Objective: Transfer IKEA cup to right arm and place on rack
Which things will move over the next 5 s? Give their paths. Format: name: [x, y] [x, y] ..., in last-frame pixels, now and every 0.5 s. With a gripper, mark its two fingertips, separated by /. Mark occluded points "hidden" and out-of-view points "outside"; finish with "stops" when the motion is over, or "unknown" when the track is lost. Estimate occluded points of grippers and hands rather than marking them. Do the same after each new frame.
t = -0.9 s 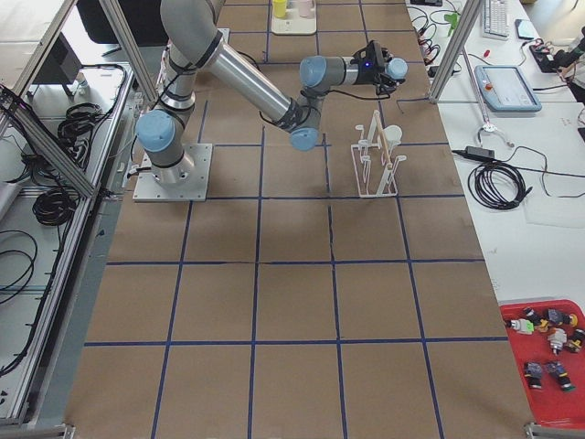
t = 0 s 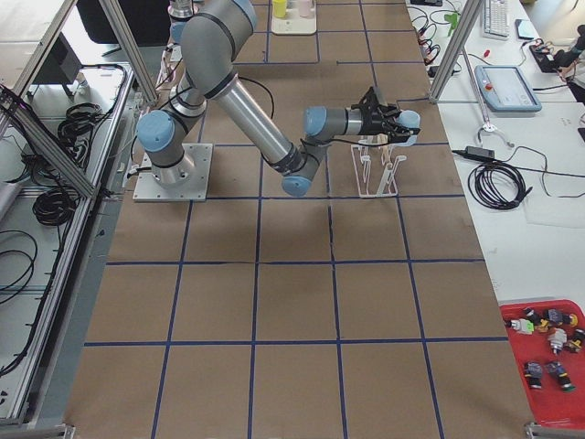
light blue cup: [407, 128] [412, 137] [414, 143] [410, 146] [406, 148] [402, 157] [400, 166] stops
robot's right gripper: [414, 116]/[421, 130] [422, 129]/[429, 144] [422, 132]/[429, 147] [418, 135]/[425, 150] [415, 138]/[422, 153] [409, 132]/[419, 152] [412, 126]/[423, 147] [417, 109]/[429, 130] [411, 94]/[420, 119] [402, 87]/[408, 112] [379, 82]/[382, 106]

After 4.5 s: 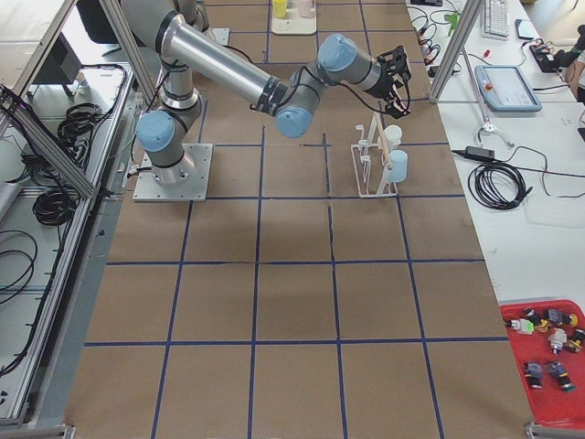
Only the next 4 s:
robot's right gripper: [402, 88]/[408, 113] [382, 83]/[385, 107] [334, 63]/[338, 84] [300, 63]/[303, 82] [292, 67]/[291, 86] [293, 62]/[292, 80] [298, 59]/[298, 77] stops

